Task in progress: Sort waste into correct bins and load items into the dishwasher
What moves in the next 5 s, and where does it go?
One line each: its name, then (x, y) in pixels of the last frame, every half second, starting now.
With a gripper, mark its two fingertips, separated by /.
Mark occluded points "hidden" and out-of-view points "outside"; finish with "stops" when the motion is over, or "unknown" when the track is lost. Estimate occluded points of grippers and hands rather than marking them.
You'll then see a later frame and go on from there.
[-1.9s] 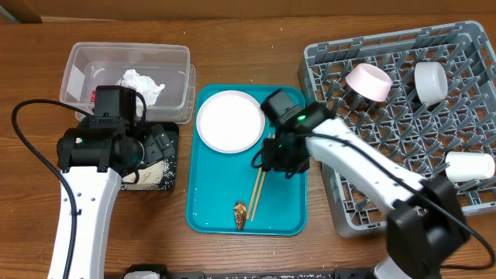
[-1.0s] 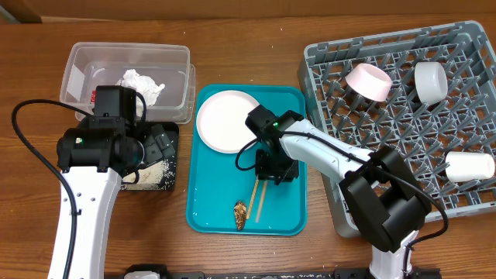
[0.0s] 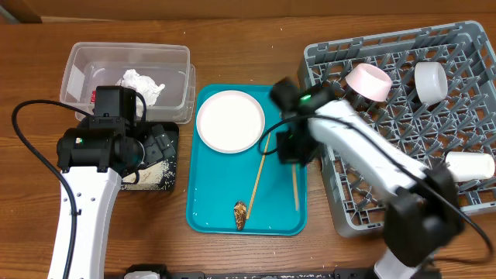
wooden chopstick: (294, 162) (315, 159) (337, 156) (343, 162) hidden hidden hidden hidden hidden hidden hidden
wooden chopstick: (259, 176) (259, 176) (259, 176) (259, 176) (259, 176) (259, 176) (259, 176) (265, 178) (273, 183) (315, 151) (347, 149)
robot's left gripper: (124, 167)/(164, 147) (124, 167)/(164, 147) (124, 167)/(164, 147) (124, 168)/(164, 147) (124, 167)/(164, 147) (124, 167)/(164, 147) (124, 167)/(164, 147) (124, 167)/(164, 147) (124, 167)/(164, 147) (131, 166)/(169, 146) (155, 165)/(194, 149)
robot's right gripper: (296, 161)/(296, 161) (342, 144)/(342, 144) (344, 145)/(344, 145) (341, 157)/(348, 156) (329, 133)/(332, 133) (248, 140)/(283, 138) (240, 164)/(276, 167) (261, 179)/(272, 181) (271, 184)/(271, 184) (314, 144)/(315, 144) (358, 142)/(358, 142)

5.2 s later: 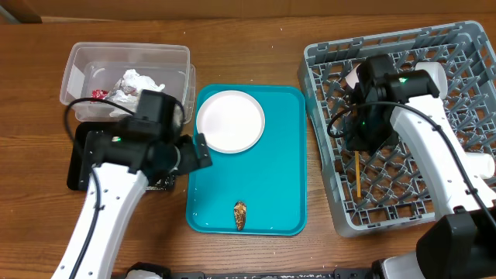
wooden chopstick: (357, 151) (346, 161) stops
brown food scrap: (240, 215) (240, 215) (240, 215) (240, 215) (238, 214) (234, 212) (169, 169) (122, 154) (120, 161) stops
robot's left gripper: (168, 170)/(207, 156) (199, 185)/(238, 178) (216, 195)/(254, 196) (219, 208)/(255, 213) (232, 211)/(243, 213) (236, 209)/(237, 209) (161, 160)/(162, 160) (112, 150)/(113, 150) (113, 159)/(118, 156) (92, 139)/(107, 130) (125, 141)/(143, 135)
robot's right gripper: (356, 148)/(357, 148) (350, 155)/(358, 154) (334, 155)/(370, 155) (334, 155)/(370, 155) (334, 155)/(370, 155) (334, 155)/(370, 155) (333, 155)/(371, 155) (333, 155)/(371, 155) (333, 155)/(371, 155) (330, 155)/(369, 155) (315, 84)/(350, 87)

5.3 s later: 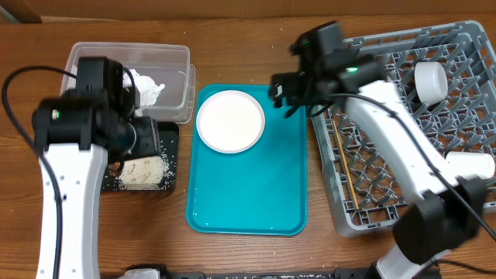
pale pink plate: (230, 122) (230, 122) (235, 128) (263, 125) (336, 62) (345, 79) (352, 84) (355, 84) (356, 84) (361, 69) (366, 69)
robot's left gripper: (130, 150)/(156, 144) (127, 178)/(171, 169) stops
robot's right gripper: (271, 94)/(305, 94) (253, 120)/(278, 120) (261, 133)/(265, 134) (298, 117)/(298, 117) (385, 46)/(385, 46) (385, 91)/(385, 91) (376, 84)/(403, 92) (397, 70)/(417, 82) (382, 86)/(397, 97) (388, 89)/(389, 89) (415, 82)/(416, 82)

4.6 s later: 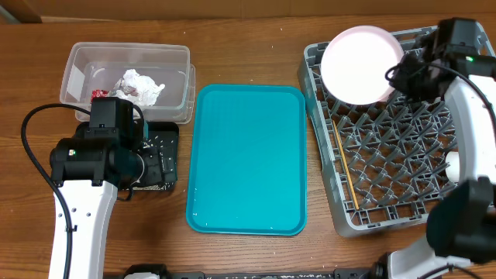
pale pink plate: (363, 65) (367, 70) (356, 75) (341, 86) (332, 93) (326, 95) stops
robot's right gripper: (395, 83)/(395, 83) (412, 82)/(413, 82) (395, 92)/(396, 92) (375, 101)/(375, 101) (346, 111)/(352, 112) (334, 110)/(356, 115) (347, 94)/(383, 105) (363, 130)/(403, 142) (377, 164)/(419, 174) (377, 164)/(420, 175) (383, 159)/(427, 169)

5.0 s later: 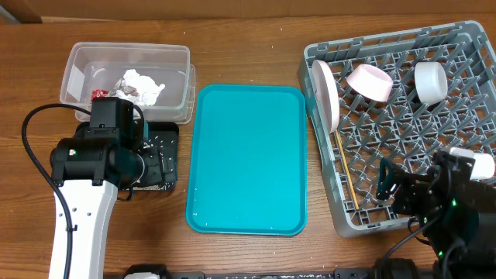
robot's left gripper: (129, 178)/(172, 169) (129, 178)/(172, 169) (129, 178)/(172, 169) (129, 178)/(172, 169) (129, 178)/(172, 169) (129, 178)/(172, 169) (129, 173)/(172, 164) (134, 165)/(175, 159) (140, 158)/(180, 158) (139, 165)/(178, 163) (139, 165)/(178, 163)
robot's right gripper: (383, 159)/(427, 169) (373, 153)/(414, 155) (372, 149)/(412, 150) (367, 154)/(405, 157) stops

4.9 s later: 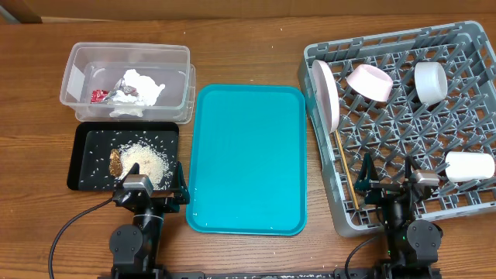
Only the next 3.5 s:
robot's left gripper: (139, 165)/(178, 163) (131, 158)/(174, 158) (139, 162)/(180, 165) stops

